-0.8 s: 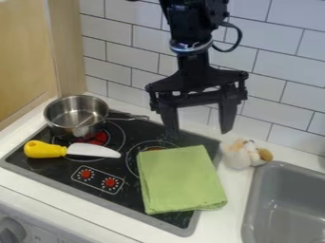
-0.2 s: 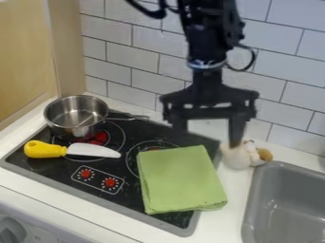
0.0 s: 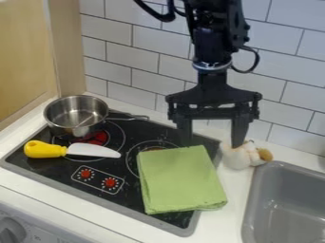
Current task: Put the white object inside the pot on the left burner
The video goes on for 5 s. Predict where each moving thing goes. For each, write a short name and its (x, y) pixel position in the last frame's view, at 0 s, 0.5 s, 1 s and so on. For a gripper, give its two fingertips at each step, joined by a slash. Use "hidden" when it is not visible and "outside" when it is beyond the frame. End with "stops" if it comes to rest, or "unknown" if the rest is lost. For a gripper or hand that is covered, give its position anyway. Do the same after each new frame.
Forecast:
white and brown plush toy: (244, 154) (244, 154) (245, 153) (244, 152) (244, 150) (244, 148) (244, 145) (239, 128) (216, 106) (172, 96) (129, 89)
black robot gripper: (186, 146)/(236, 147) (204, 145)/(251, 150) (219, 147)/(262, 153) (227, 151)/(263, 156) (232, 150)/(259, 154) (237, 147)/(256, 150) (242, 145)/(252, 147) (239, 126)/(246, 127) (214, 101)/(223, 102) (169, 91)/(178, 91) (126, 85)/(136, 84)

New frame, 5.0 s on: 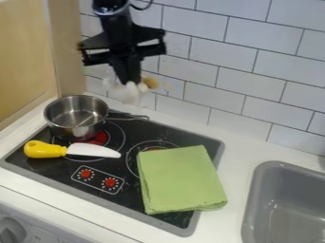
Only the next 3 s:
white and brown plush toy: (129, 89) (97, 93) (67, 101) (61, 112) (69, 115) (77, 115) (81, 115)
black robot gripper: (126, 85)/(136, 84) (95, 89)/(104, 88) (65, 96)/(73, 95) (56, 109)/(64, 108) (57, 115)/(66, 114) (54, 120)/(74, 116) (49, 123)/(82, 116)

